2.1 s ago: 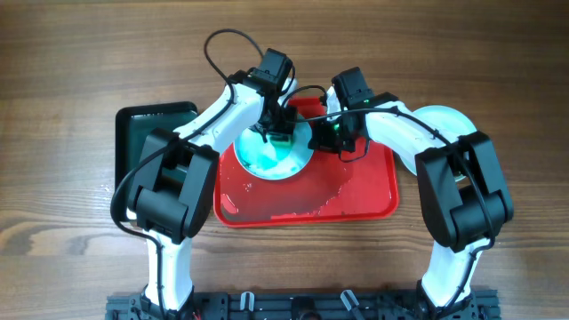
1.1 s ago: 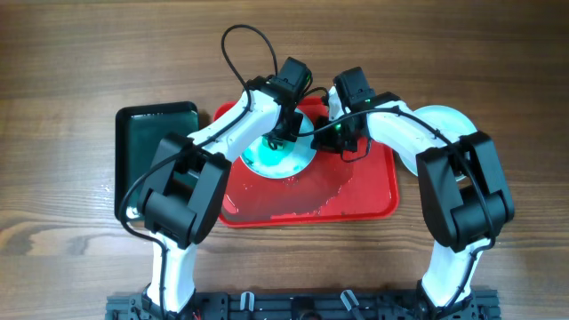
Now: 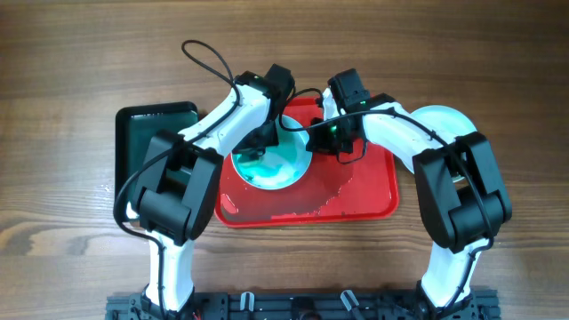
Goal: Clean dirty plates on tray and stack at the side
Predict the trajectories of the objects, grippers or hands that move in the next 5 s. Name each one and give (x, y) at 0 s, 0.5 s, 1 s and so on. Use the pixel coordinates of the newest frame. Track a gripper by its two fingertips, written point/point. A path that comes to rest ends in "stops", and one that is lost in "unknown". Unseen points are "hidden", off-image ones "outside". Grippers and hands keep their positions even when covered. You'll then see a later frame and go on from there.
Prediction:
light blue plate: (272, 152) (272, 148) (287, 147) (322, 129) (336, 111) (309, 132) (288, 154) (291, 156) (289, 135) (288, 133) (285, 132)
green sponge: (252, 152) (241, 130) (230, 111) (232, 111) (233, 111) (233, 111) (234, 110) (237, 110) (259, 130) (270, 139) (268, 141)
robot's left gripper: (248, 149)/(248, 149) (255, 128)/(255, 128) (227, 100)/(227, 100) (229, 100)/(229, 100) (229, 100)/(229, 100) (229, 101)/(229, 101) (229, 100)/(229, 100) (233, 99)/(233, 99) (260, 120)/(260, 120) (283, 152)/(283, 152) (255, 121)/(255, 121)
robot's right gripper: (309, 148)/(309, 148) (310, 148)/(310, 148) (309, 148)/(310, 148) (370, 128)/(370, 128) (374, 111)/(375, 111) (332, 150)/(333, 150) (319, 136)/(332, 129) (324, 139)/(324, 139) (326, 140)/(327, 140) (326, 140)/(326, 140) (321, 139)/(321, 139)

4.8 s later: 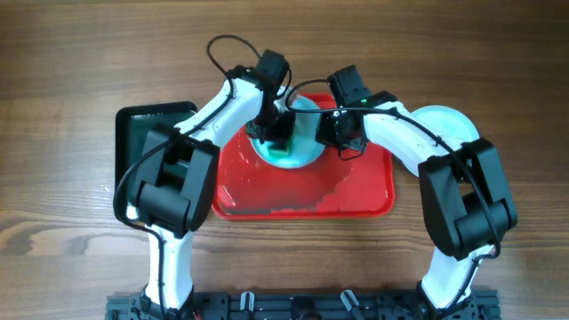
light blue plate: (287, 132) (284, 132) (289, 130) (287, 133) (311, 138) (334, 122) (347, 130) (393, 136) (437, 140) stops
green sponge: (280, 145) (265, 136) (284, 126) (248, 114) (230, 108) (239, 116) (241, 117) (241, 117) (240, 117) (224, 120) (158, 138)
robot's left gripper: (282, 140)/(282, 140) (269, 136)/(269, 136) (282, 114)/(282, 114) (223, 89)/(223, 89) (224, 95)/(224, 95) (238, 107)/(238, 107) (239, 107)/(239, 107) (239, 107)/(239, 107) (239, 107)/(239, 107) (212, 101)/(212, 101) (152, 124)/(152, 124)
robot's right gripper: (326, 139)/(326, 139) (324, 140)/(325, 140) (326, 138)/(326, 138) (317, 142)/(326, 145) (352, 147)/(352, 147) (366, 123)/(367, 123) (372, 134)/(372, 134) (450, 141)/(450, 141) (471, 159)/(471, 159) (436, 143)/(474, 167) (393, 129)/(436, 140)

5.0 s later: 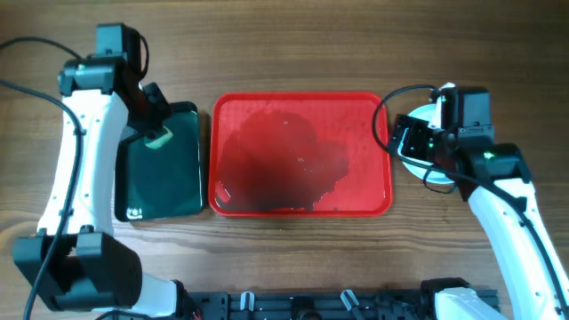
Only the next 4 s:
green sponge: (158, 138) (175, 176) (168, 165) stops
robot's left gripper: (152, 124)/(152, 124) (157, 173)/(181, 161) (124, 130)/(165, 104) (124, 130)/(165, 104) (124, 130)/(165, 104) (102, 127)/(146, 97) (140, 163)/(186, 159) (144, 169)/(191, 167) (144, 169)/(191, 167)
robot's right gripper: (393, 129)/(436, 140) (385, 131)/(428, 140) (402, 153)/(450, 159) (430, 140)/(477, 148) (407, 162)/(451, 160) stops

